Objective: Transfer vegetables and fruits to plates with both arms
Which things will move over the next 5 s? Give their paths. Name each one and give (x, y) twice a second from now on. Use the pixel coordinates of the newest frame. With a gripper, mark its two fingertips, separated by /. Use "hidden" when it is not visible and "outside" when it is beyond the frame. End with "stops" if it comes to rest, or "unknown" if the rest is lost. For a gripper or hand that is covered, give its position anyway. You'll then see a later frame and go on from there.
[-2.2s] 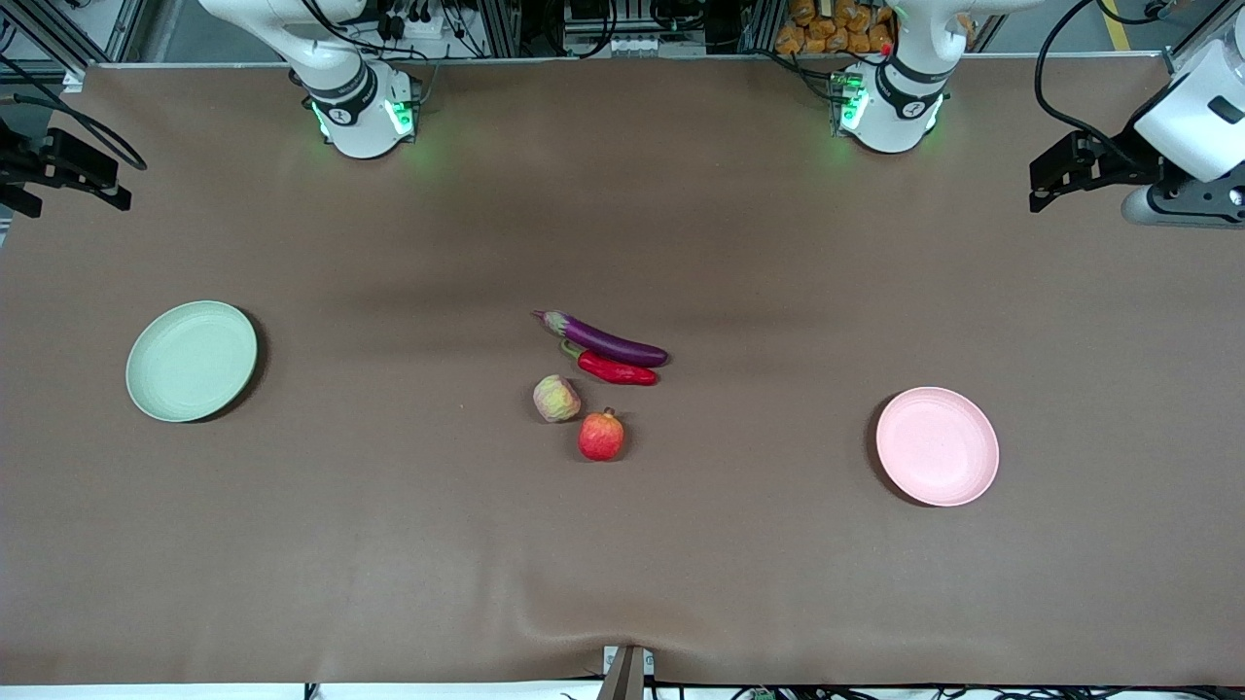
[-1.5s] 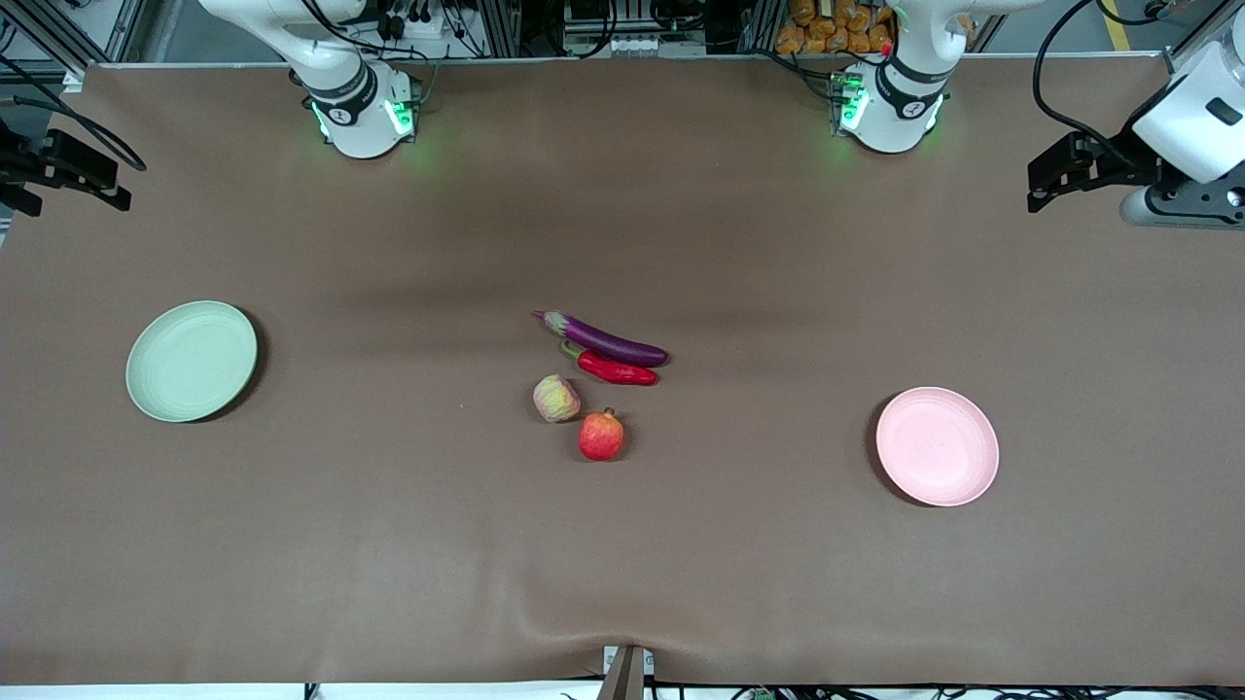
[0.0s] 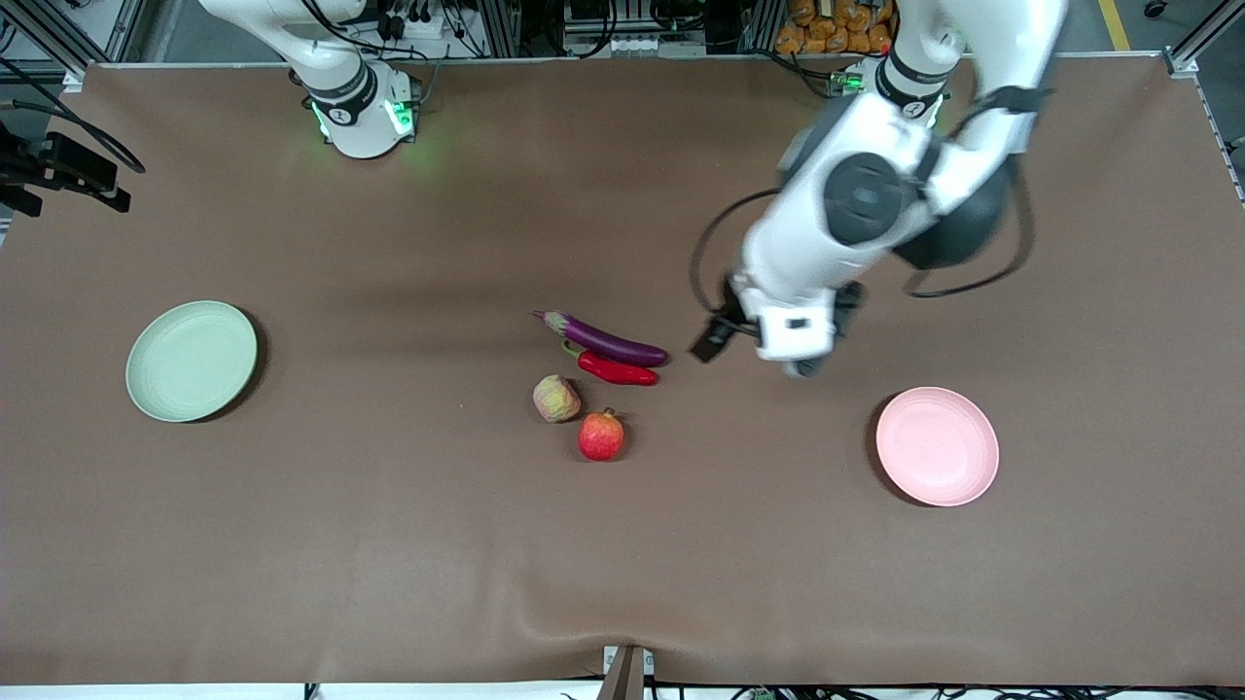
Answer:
purple eggplant: (605, 340) (605, 340) (605, 340) (605, 340) (605, 340) (606, 337) (620, 321) (678, 325) (789, 391) (878, 438) (925, 452)
robot's left gripper: (700, 347)/(737, 296) (576, 354)/(591, 301) (553, 355)/(560, 307) (551, 341)/(560, 297) (553, 336)/(563, 293) (554, 329)/(561, 303) (553, 301)/(558, 286) (607, 282)/(617, 266) (735, 338)/(749, 324) (852, 360)/(870, 351) (907, 384)/(925, 377)
robot's right gripper: (43, 209)/(125, 204) (41, 208)/(123, 204) (37, 208)/(117, 205) (40, 211)/(120, 208) (40, 211)/(120, 208) (41, 212)/(121, 209) (56, 226)/(134, 223) (130, 287)/(197, 284) (237, 338)/(291, 350) (390, 351)/(430, 388) (501, 368)/(533, 409)

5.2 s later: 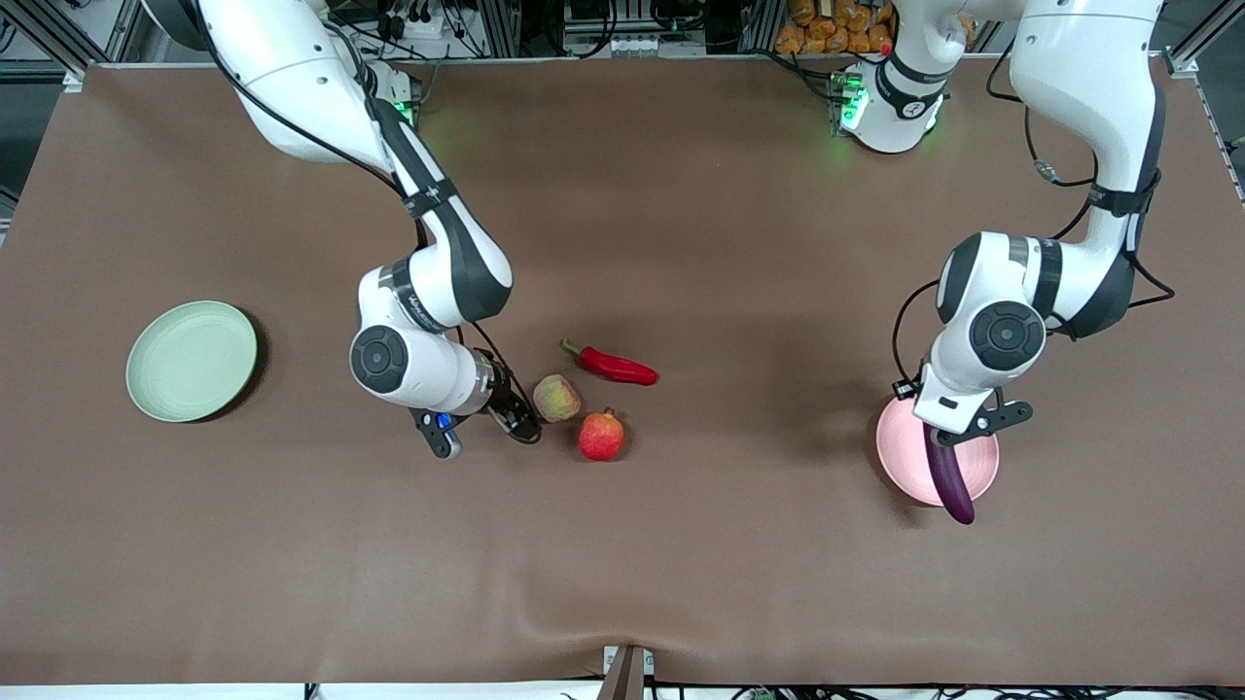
pale green-pink peach: (556, 399) (540, 395) (523, 392) (506, 389) (329, 357) (147, 324) (164, 329) (173, 327) (178, 328) stops
robot's left gripper: (918, 390)/(936, 383) (913, 385)/(932, 381) (934, 383)/(953, 379) (919, 386)/(960, 379) (910, 389)/(966, 379) (799, 375)/(850, 349) (661, 366)/(696, 326) (598, 367)/(621, 323) (594, 374)/(614, 332) (596, 375)/(613, 342) (596, 370)/(604, 356)
robot's right gripper: (509, 377)/(537, 420) (534, 383)/(559, 425) (545, 379)/(568, 416) (498, 372)/(523, 408) (278, 336)/(321, 361) (126, 319)/(171, 329) (147, 326)/(189, 333) (138, 330)/(189, 336) (138, 323)/(189, 329) (191, 310)/(240, 328) (278, 306)/(320, 340)

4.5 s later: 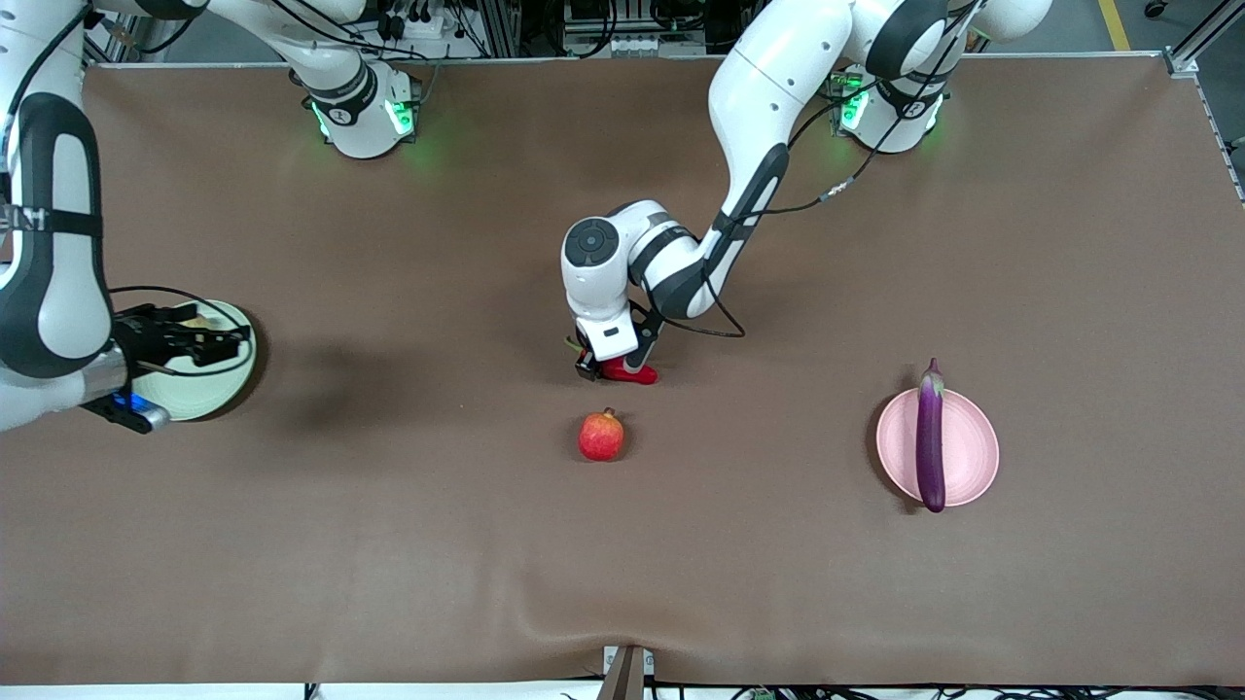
red chili pepper: (613, 366) (617, 364) (668, 369) (783, 387) (899, 404) (955, 417) (960, 426) (964, 436) (957, 442) stops
red pomegranate: (601, 436) (601, 436) (601, 436) (601, 436) (601, 436) (598, 436) (592, 437) (587, 437) (507, 415) (344, 384) (270, 374)
robot's left gripper: (596, 374)/(612, 343) (597, 371)/(605, 356) (642, 376)/(651, 359) (772, 391)/(785, 375) (898, 404)/(917, 394) (950, 410)/(971, 409) (964, 419)/(984, 421) (957, 426)/(977, 429) (942, 425)/(989, 431) (932, 426)/(990, 431) (909, 403)/(970, 404)
robot's right gripper: (198, 310)/(247, 329) (286, 305)/(327, 341) (380, 342)/(414, 388) (506, 386)/(531, 435) (557, 400)/(581, 445) (564, 409)/(594, 447) (584, 414)/(614, 449) (586, 423)/(614, 453) (506, 404)/(538, 438) (331, 370)/(371, 392) (188, 347)/(231, 356)

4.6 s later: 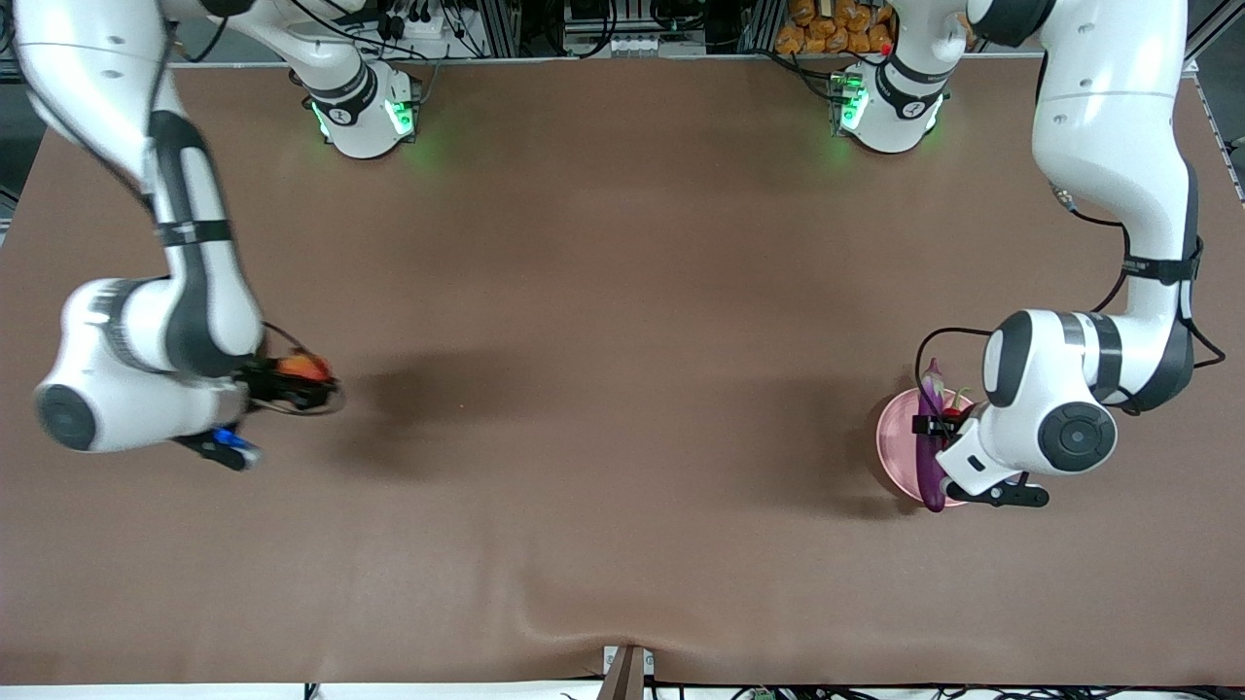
red pomegranate: (302, 377) (260, 373) (219, 369) (203, 370) (207, 374) stops
robot's left gripper: (926, 426)/(986, 429) (900, 394)/(961, 395) (902, 374)/(960, 373) (917, 345)/(977, 340) (973, 327)/(1042, 317) (1021, 246)/(1099, 242) (1035, 208)/(1117, 211) (1031, 218)/(1112, 222) (1017, 230)/(1099, 230) (1025, 236)/(1109, 237) (1030, 231)/(1115, 232)
robot's right gripper: (287, 364)/(329, 382) (169, 345)/(211, 352) (164, 345)/(204, 350) (164, 350)/(210, 356) (151, 369)/(203, 365) (93, 346)/(166, 329) (27, 232)/(110, 224) (83, 221)/(163, 212) (56, 207)/(140, 200) (44, 205)/(130, 197) (44, 205)/(131, 196)

